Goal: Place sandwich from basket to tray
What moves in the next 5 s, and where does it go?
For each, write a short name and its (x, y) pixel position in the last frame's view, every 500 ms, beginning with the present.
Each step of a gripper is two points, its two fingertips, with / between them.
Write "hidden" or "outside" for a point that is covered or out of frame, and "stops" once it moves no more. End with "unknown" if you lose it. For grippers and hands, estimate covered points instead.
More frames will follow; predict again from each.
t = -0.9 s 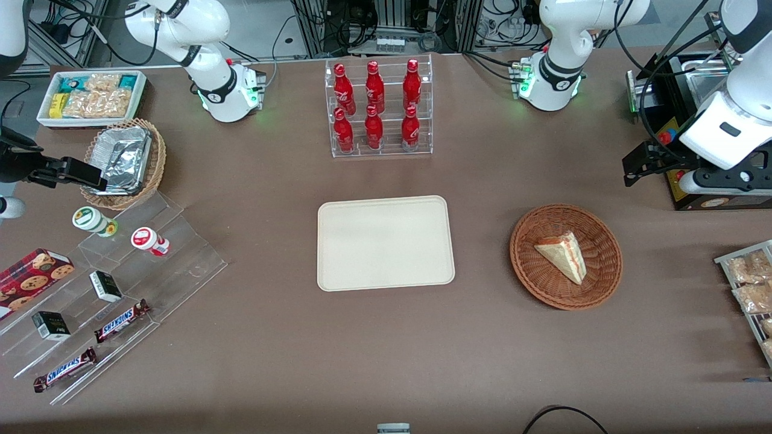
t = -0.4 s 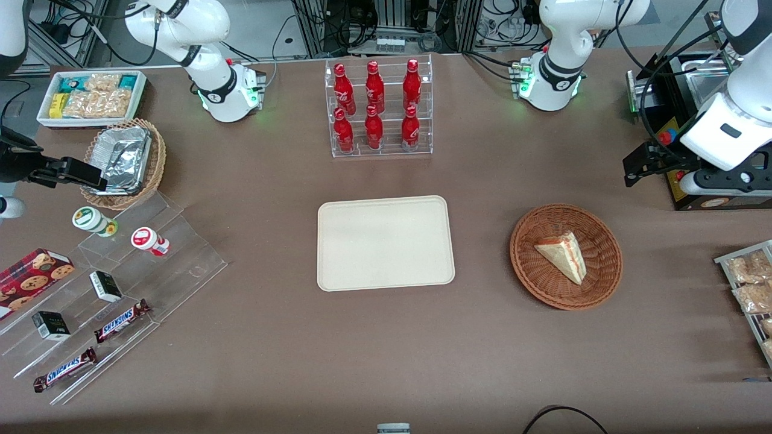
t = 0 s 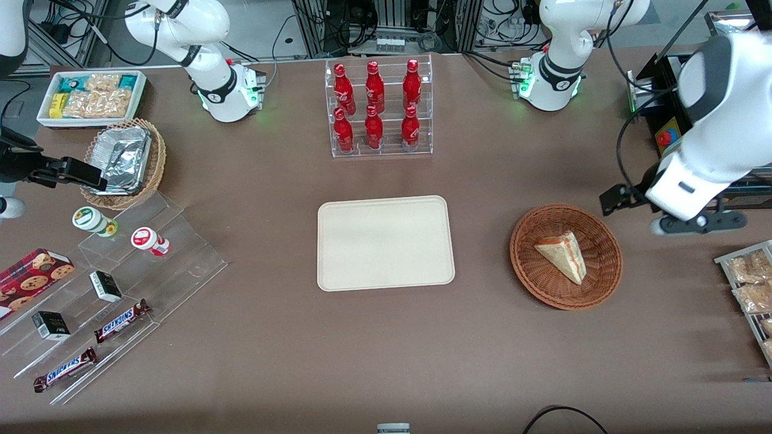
triangular sandwich: (563, 256) (563, 256) (563, 256) (563, 256) (563, 256) (563, 256) (570, 254) (567, 252) (499, 252) (432, 247) (400, 244)
gripper: (607, 211)/(651, 207) (581, 235)/(615, 222) (570, 242)/(598, 226) (562, 251)/(586, 235) (556, 254)/(580, 237) (551, 252)/(570, 239) (559, 248)/(566, 244) (568, 240)/(573, 238) (494, 234)/(500, 233) (427, 224)/(433, 224) (391, 224)/(396, 224)

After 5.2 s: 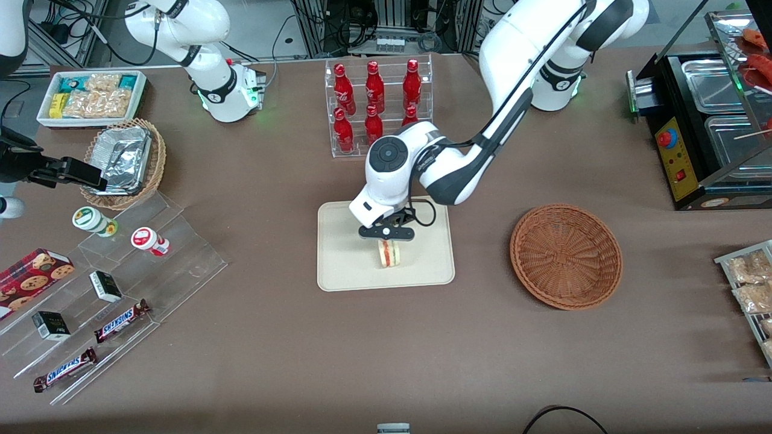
gripper: (386, 226)/(392, 226) (383, 231)/(388, 231) (381, 230)/(389, 230) (371, 229)/(401, 229) (393, 240)/(431, 236) (459, 241)/(501, 227) (521, 240)/(564, 225) (574, 221)/(622, 212) (632, 197)/(681, 195) (629, 176)/(678, 176) (619, 186)/(670, 188)

